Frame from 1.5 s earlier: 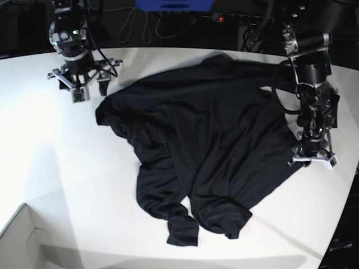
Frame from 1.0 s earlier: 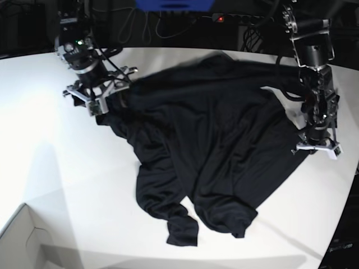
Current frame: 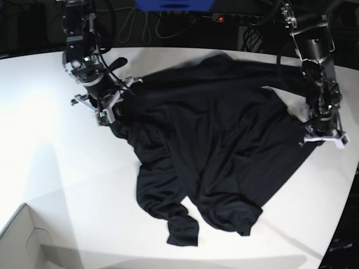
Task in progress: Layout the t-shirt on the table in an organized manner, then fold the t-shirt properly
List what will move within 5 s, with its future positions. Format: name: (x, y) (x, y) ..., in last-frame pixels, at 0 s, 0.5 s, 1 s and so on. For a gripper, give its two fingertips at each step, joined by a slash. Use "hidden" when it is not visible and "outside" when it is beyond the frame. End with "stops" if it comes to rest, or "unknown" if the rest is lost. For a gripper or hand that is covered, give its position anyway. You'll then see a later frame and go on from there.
black long-sleeved t-shirt: (213, 135) (212, 131) (211, 128) (207, 123) (206, 121) (206, 121) (206, 121) (206, 121) (206, 121) (205, 122) (194, 133)
robot's left gripper: (318, 143)/(318, 144) (333, 135)/(333, 135) (346, 116)/(345, 117) (344, 103)/(344, 104) (338, 96)/(338, 97) outside/(352, 107) (330, 139)/(319, 147) (324, 124)/(313, 131) (333, 116)/(323, 124) stops
robot's right gripper: (122, 112)/(119, 113) (109, 118)/(108, 119) (92, 108)/(91, 108) (69, 102)/(67, 102) (74, 92)/(73, 92) (79, 88)/(66, 87) (74, 92)/(56, 92) (80, 122)/(61, 127) (108, 139)/(90, 147) (94, 156)/(93, 157) (51, 186)/(51, 186)

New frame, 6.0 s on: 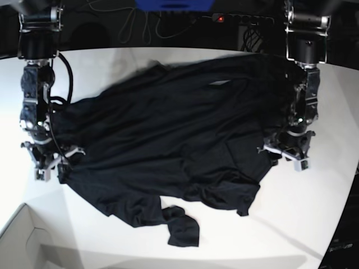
black long-sleeved t-shirt: (192, 136) (192, 136) (192, 136) (193, 135) (198, 132) (200, 131) (200, 131) (199, 131) (202, 132) (217, 135) (218, 135)
robot's left gripper: (285, 160)/(271, 164) (281, 158)/(262, 160) (279, 152)/(260, 155) (272, 152)/(271, 152) (305, 135)/(304, 136) (318, 129)/(314, 131) (329, 150)/(310, 162) (296, 173)/(277, 184) (289, 197)/(288, 197) (322, 219)/(321, 219) (327, 205)/(310, 216)
robot's right gripper: (66, 169)/(55, 167) (67, 162)/(56, 161) (68, 162)/(57, 160) (68, 161)/(57, 160) (70, 157)/(59, 156) (78, 152)/(67, 151) (78, 152)/(66, 151) (79, 142)/(67, 142) (79, 139)/(67, 138) (79, 140)/(67, 139) (78, 144)/(66, 143)

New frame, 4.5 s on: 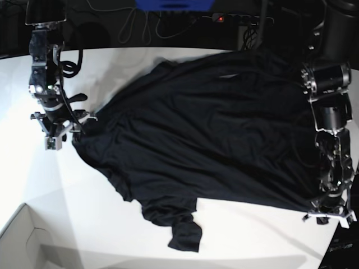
black long-sleeved t-shirt: (218, 136) (218, 134) (215, 134) (217, 134) (214, 129) (213, 127) (213, 127) (213, 127) (214, 127) stops
robot's left gripper: (323, 219)/(322, 220) (327, 203)/(310, 215) (299, 150)/(281, 158) (311, 131)/(293, 138) (325, 131)/(308, 140) (317, 184)/(296, 191) (196, 211)/(173, 208) (197, 197)/(176, 190) (231, 197)/(210, 192) (253, 190)/(232, 190) (255, 192)/(233, 192)
robot's right gripper: (79, 139)/(67, 139) (77, 145)/(65, 144) (110, 174)/(102, 176) (105, 146)/(104, 146) (103, 106)/(102, 107) (82, 132)/(81, 133) (86, 119)/(85, 119) (88, 117)/(87, 117) (89, 117)/(88, 117) (89, 117)/(88, 118) (118, 153)/(110, 156)

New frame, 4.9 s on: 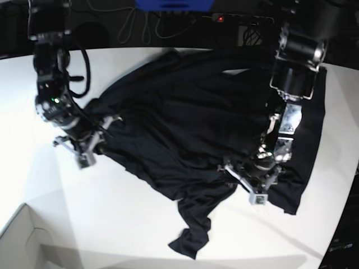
black long-sleeved t-shirt: (216, 128) (216, 128) (216, 128) (219, 127) (223, 125) (223, 126) (223, 126) (225, 126) (228, 123) (231, 121) (232, 119)
robot's left gripper: (249, 186)/(227, 184) (283, 146)/(262, 149) (294, 132)/(274, 134) (309, 127)/(290, 131) (305, 139)/(285, 143) (256, 199)/(233, 200) (200, 192)/(178, 189) (200, 189)/(199, 188) (208, 195)/(207, 195) (227, 154)/(227, 154) (195, 102)/(189, 97)
robot's right gripper: (108, 148)/(103, 150) (144, 197)/(133, 200) (162, 178)/(152, 182) (136, 162)/(135, 162) (119, 146)/(118, 146) (111, 130)/(110, 131) (116, 125)/(106, 129) (115, 126)/(105, 130) stops

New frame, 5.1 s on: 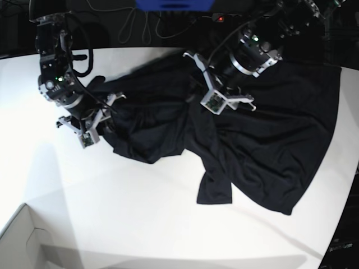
robot's left gripper: (200, 108)/(187, 98) (220, 190)/(198, 187) (240, 194)/(221, 196) (236, 190)/(218, 190) (234, 201)/(215, 201) (220, 190)/(202, 188) (210, 189)/(209, 188) (253, 235)/(252, 235) (286, 221)/(285, 221) (302, 244)/(301, 244) (315, 246)/(314, 246)
robot's right gripper: (114, 127)/(105, 131) (115, 127)/(105, 131) (115, 127)/(105, 130) (115, 126)/(105, 130) (115, 123)/(105, 127) (115, 122)/(105, 125) (115, 122)/(105, 125) (114, 122)/(105, 125) (115, 123)/(105, 126) (113, 124)/(103, 128) (138, 146)/(128, 151)

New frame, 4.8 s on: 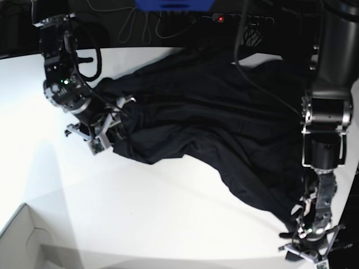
black long-sleeved t-shirt: (236, 120) (233, 119) (232, 119) (229, 121) (223, 125) (217, 129) (212, 132) (212, 132) (212, 132) (218, 130) (221, 129)
robot's left gripper: (308, 253)/(307, 254) (312, 217)/(311, 217) (319, 204)/(318, 204) (319, 204)/(318, 204) (317, 222)/(316, 222) (310, 228)/(307, 229) (310, 224)/(290, 230) (325, 189)/(307, 198) (306, 163)/(287, 171) (321, 146)/(303, 152) (334, 154)/(316, 163)
robot's right gripper: (125, 134)/(115, 139) (166, 147)/(153, 158) (171, 156)/(159, 165) (157, 163)/(155, 164) (110, 202)/(109, 202) (111, 199)/(110, 200) (113, 198)/(101, 200) (107, 174)/(91, 178) (125, 147)/(108, 151) (126, 132)/(111, 136) (130, 121)/(115, 126)

